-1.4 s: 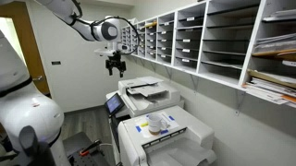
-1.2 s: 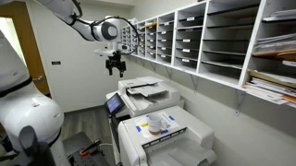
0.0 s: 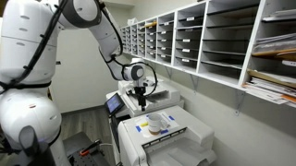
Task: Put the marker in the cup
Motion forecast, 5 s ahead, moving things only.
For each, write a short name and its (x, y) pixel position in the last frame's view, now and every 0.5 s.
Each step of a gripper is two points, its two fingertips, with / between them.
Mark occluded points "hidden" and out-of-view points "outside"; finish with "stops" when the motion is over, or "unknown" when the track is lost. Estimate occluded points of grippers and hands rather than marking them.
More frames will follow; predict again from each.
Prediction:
yellow marker: (147, 124) (147, 124) (147, 124) (147, 124) (147, 124) (147, 124) (144, 117) (141, 108) (139, 102) (140, 100) (147, 102)
gripper: (144, 110)/(140, 105) (141, 116)/(138, 111) (145, 119)/(142, 113) (144, 119)/(142, 113) (145, 124)/(141, 117) (145, 125)/(142, 121) (143, 121)/(142, 119) (135, 109)/(135, 108) (135, 101)/(136, 100) (136, 96)/(138, 95) (143, 98)/(144, 96)

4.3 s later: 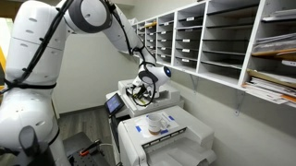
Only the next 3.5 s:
yellow marker: (138, 100) (145, 101) (149, 103) (151, 107) (153, 111) (152, 116) (155, 120) (155, 121)
gripper: (136, 98)/(137, 97) (141, 97)/(142, 96) (147, 99)/(149, 97) (148, 103)/(150, 102) (149, 106)/(151, 105) (149, 109)/(152, 108) (149, 111)/(157, 106) (145, 112)/(153, 105)

